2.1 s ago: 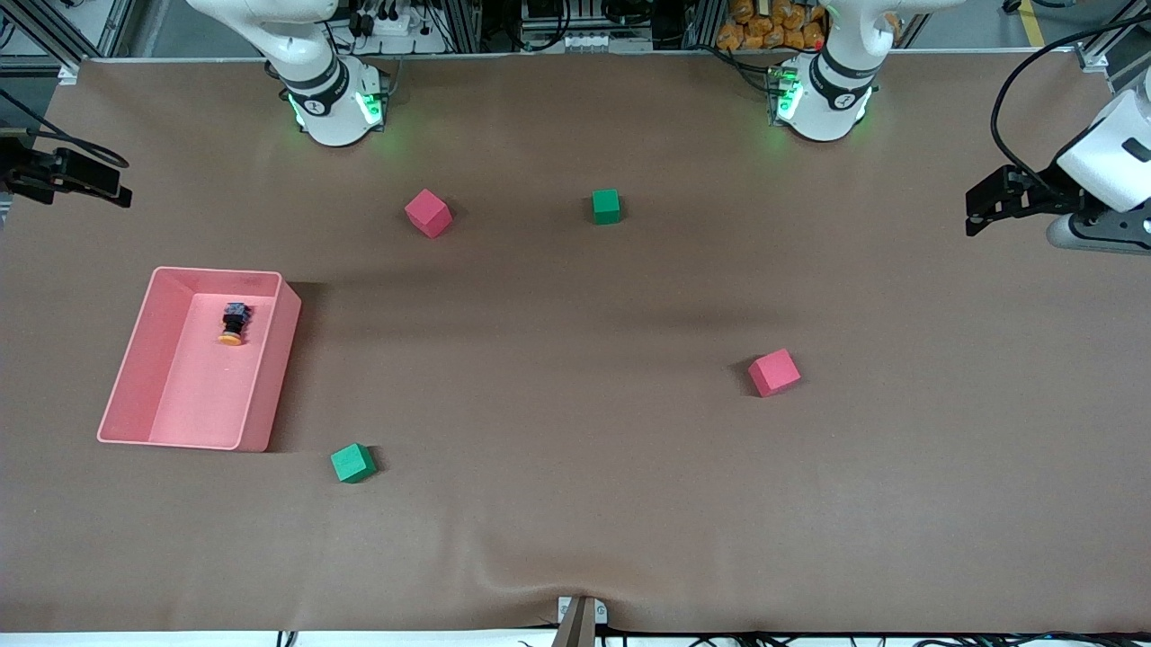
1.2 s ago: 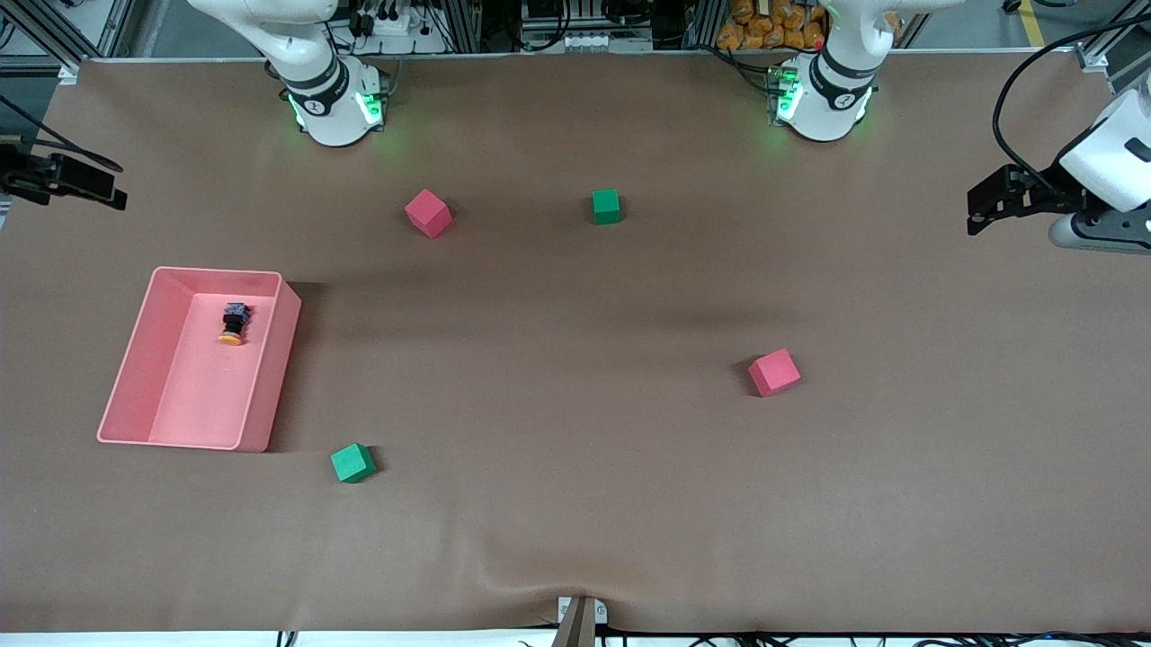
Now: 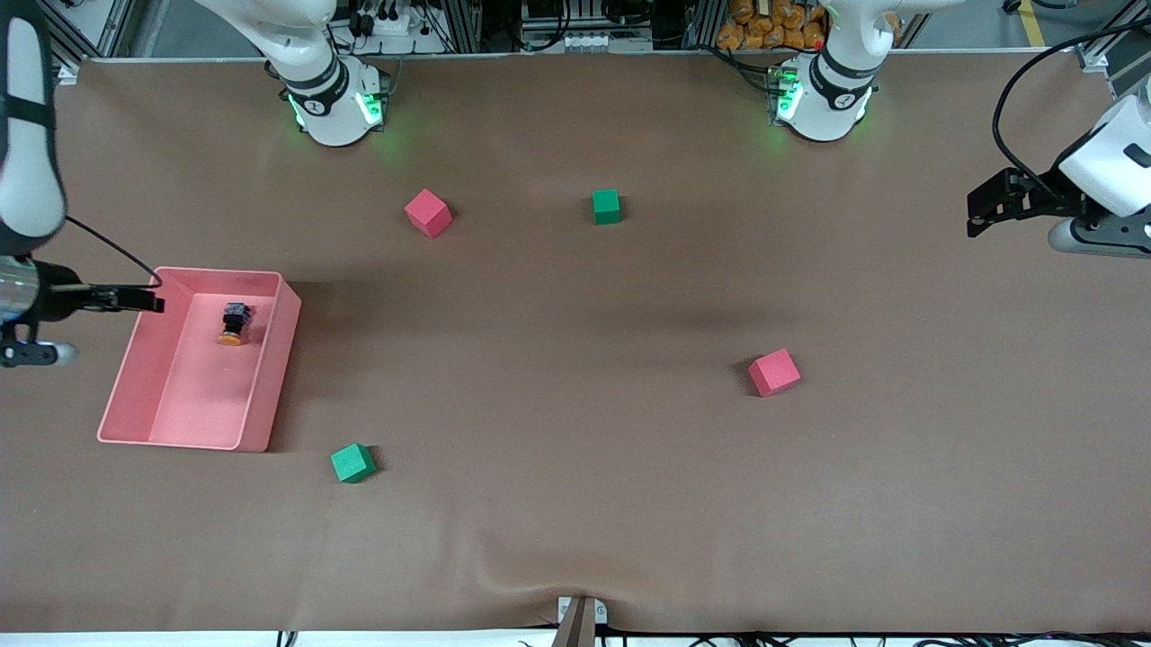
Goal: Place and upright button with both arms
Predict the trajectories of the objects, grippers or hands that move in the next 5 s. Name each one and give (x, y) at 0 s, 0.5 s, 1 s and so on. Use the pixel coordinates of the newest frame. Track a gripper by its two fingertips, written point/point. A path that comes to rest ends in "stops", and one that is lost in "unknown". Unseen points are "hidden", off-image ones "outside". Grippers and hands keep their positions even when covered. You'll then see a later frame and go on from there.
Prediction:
black push button with orange cap: (234, 323) (234, 323) (234, 323) (234, 323) (234, 323) (233, 324) (223, 325) (232, 325) (380, 319) hidden hidden
robot's right gripper: (104, 304)/(158, 305) (163, 319)/(211, 321) (186, 321)/(230, 323) (208, 314)/(250, 316) (215, 315)/(250, 317) (227, 315)/(245, 315) (206, 311)/(225, 310) (212, 317)/(233, 310) (350, 324)/(368, 308) (494, 306)/(511, 290) (541, 315)/(561, 306)

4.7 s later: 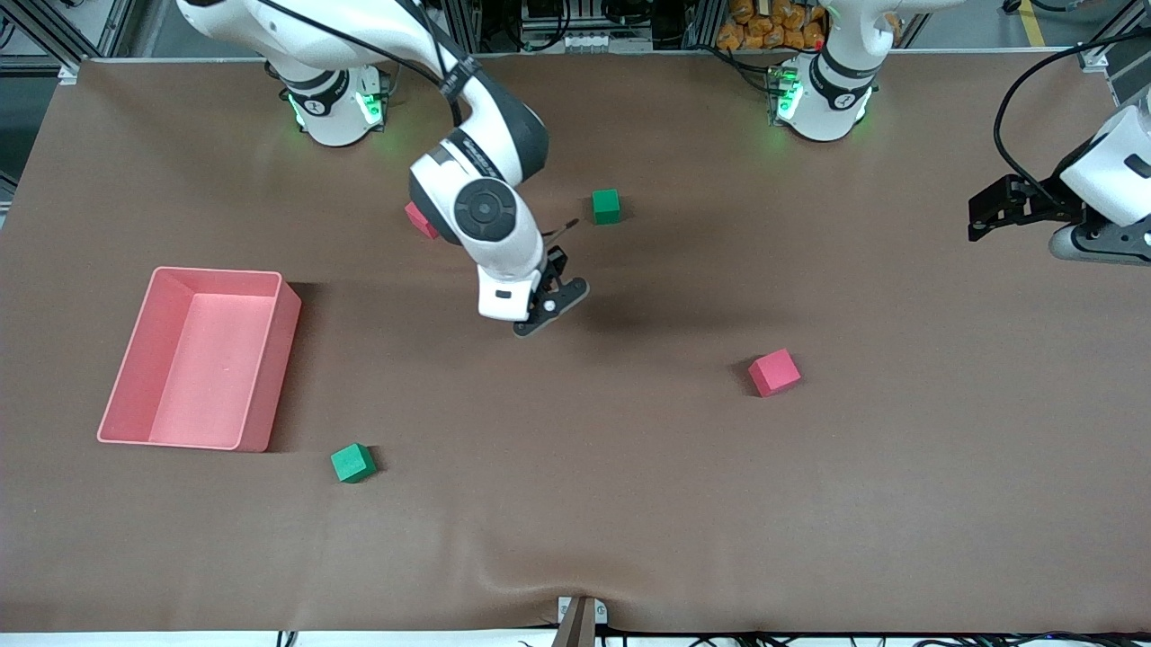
robot's left gripper: (974, 235)/(1053, 241) (973, 236)/(1052, 241) (973, 236)/(1051, 242) (969, 237)/(1047, 243) (949, 247)/(1025, 255) (903, 272)/(970, 282) (856, 284)/(916, 294) (827, 290)/(889, 298) (813, 294)/(876, 304) (710, 283)/(771, 286) (637, 285)/(690, 285)
robot's right gripper: (528, 300)/(546, 288) (556, 331)/(577, 325) (603, 325)/(623, 323) (598, 328)/(632, 323) (570, 352)/(621, 347) (452, 356)/(510, 347) (312, 285)/(379, 281) (230, 250)/(299, 243) (132, 234)/(208, 217) (70, 178)/(158, 163) (1, 167)/(97, 159)

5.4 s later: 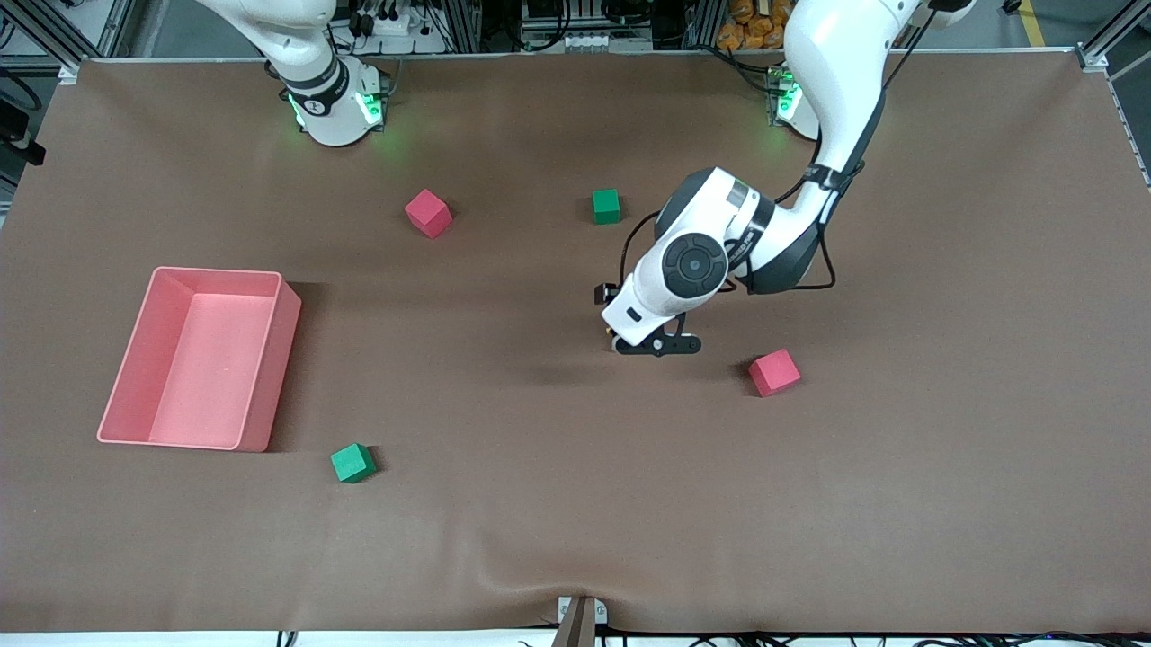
black push button with orange cap: hidden hidden hidden hidden hidden hidden hidden hidden (570, 294) (573, 274) (581, 270)
robot's left gripper: (611, 301)/(662, 300) (617, 328)/(665, 324) (591, 329)/(636, 322) (596, 330)/(636, 324) (596, 327)/(634, 321) (605, 326)/(624, 323) (598, 331)/(618, 327) (560, 314)/(580, 306) (554, 291)/(571, 280) (557, 278)/(574, 266) (570, 280)/(585, 267)
robot's right gripper: outside/(41, 158) outside/(52, 103) outside/(26, 79) outside/(74, 150) (18, 146)/(98, 146) (17, 151)/(93, 150) outside/(77, 178) outside/(65, 211) stops

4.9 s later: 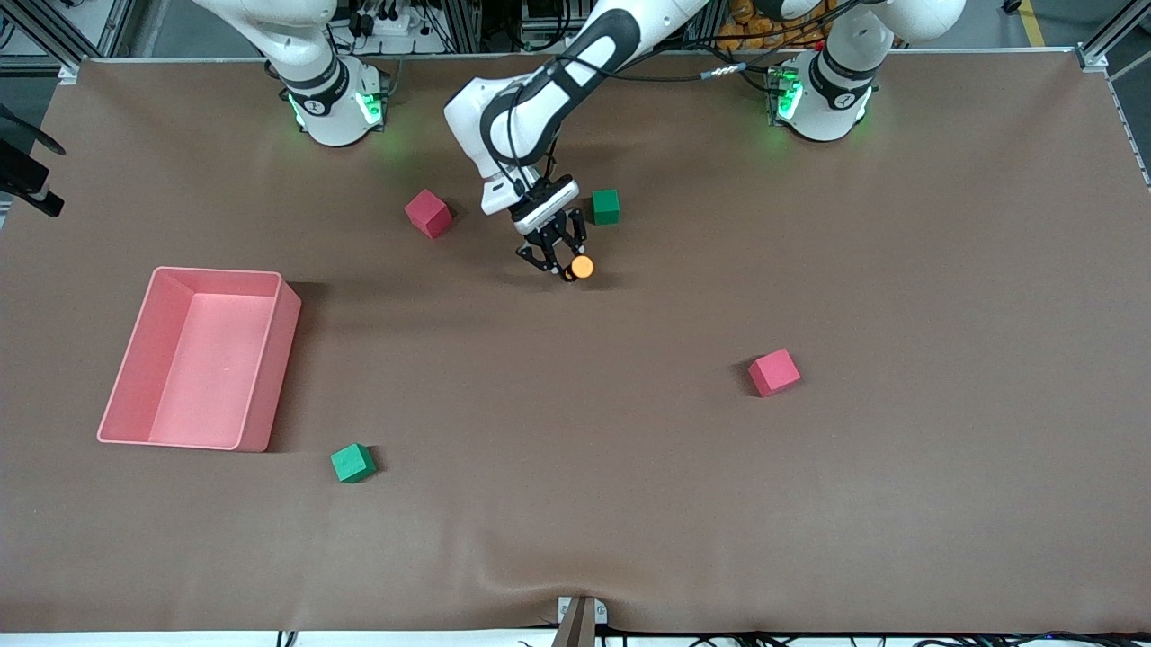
robot's left gripper: (568, 279)/(584, 267) (572, 277)/(588, 266) (578, 279)/(595, 267) (582, 285)/(597, 275) (565, 285)/(600, 262) (551, 244)/(587, 218) (566, 257)/(607, 224) (635, 300)/(687, 266) (760, 327)/(827, 307) (917, 342)/(993, 338) (1015, 300)/(1091, 298)
robot's right gripper: outside/(57, 210) outside/(51, 208) outside/(34, 206) outside/(34, 198) outside/(45, 194) outside/(32, 198) outside/(29, 199) outside/(25, 195) outside/(46, 180) stops

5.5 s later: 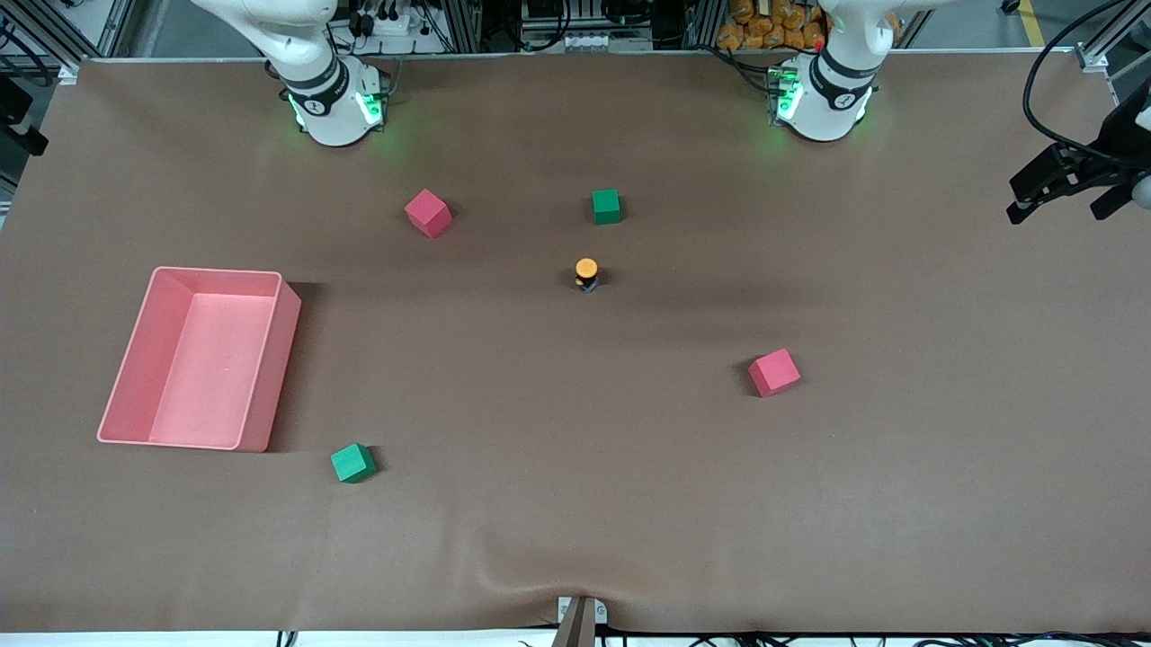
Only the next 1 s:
robot's left gripper: (1015, 220)/(1092, 214) (1019, 265)/(1098, 261) (1015, 269)/(1093, 265)

